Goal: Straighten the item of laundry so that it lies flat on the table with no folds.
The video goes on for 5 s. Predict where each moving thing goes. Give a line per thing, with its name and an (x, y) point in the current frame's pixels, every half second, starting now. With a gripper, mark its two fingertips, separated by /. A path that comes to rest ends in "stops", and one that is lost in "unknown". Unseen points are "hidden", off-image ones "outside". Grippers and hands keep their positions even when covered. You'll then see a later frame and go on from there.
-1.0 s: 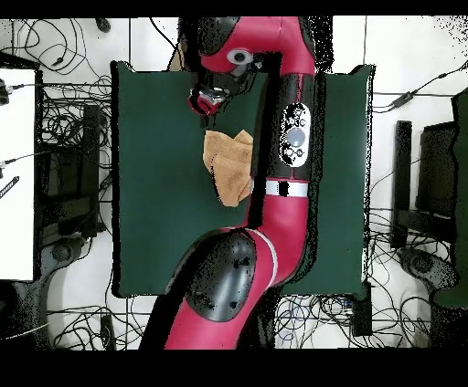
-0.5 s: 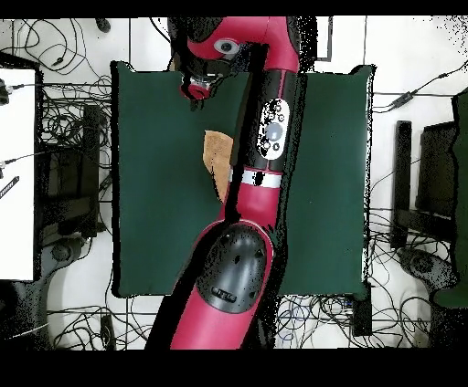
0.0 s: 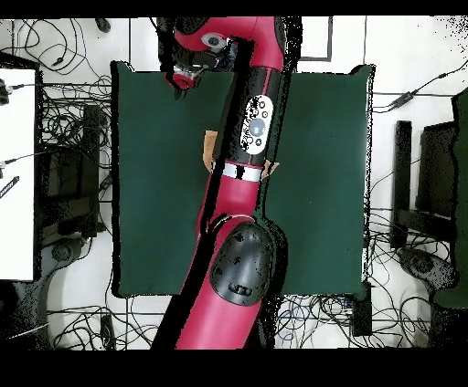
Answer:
gripper: (178, 97)/(182, 84) (163, 78)/(167, 64) (154, 66)/(160, 51) (151, 57)/(156, 41) (182, 66)/(193, 55) (174, 85)/(188, 74) (172, 90)/(184, 78) (179, 96)/(190, 84) (182, 119)/(197, 112) (180, 140)/(197, 146) (184, 138)/(198, 147)

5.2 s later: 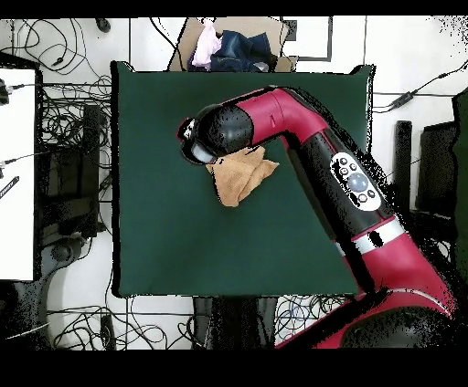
gripper: (189, 136)/(202, 145) (208, 138)/(222, 144) (225, 136)/(239, 140) (239, 141)/(254, 143) (249, 148)/(263, 151) (243, 150)/(257, 153) (239, 147)/(252, 150) (243, 152)/(257, 155) (246, 155)/(259, 158) (241, 157)/(254, 160) (234, 160)/(247, 163)

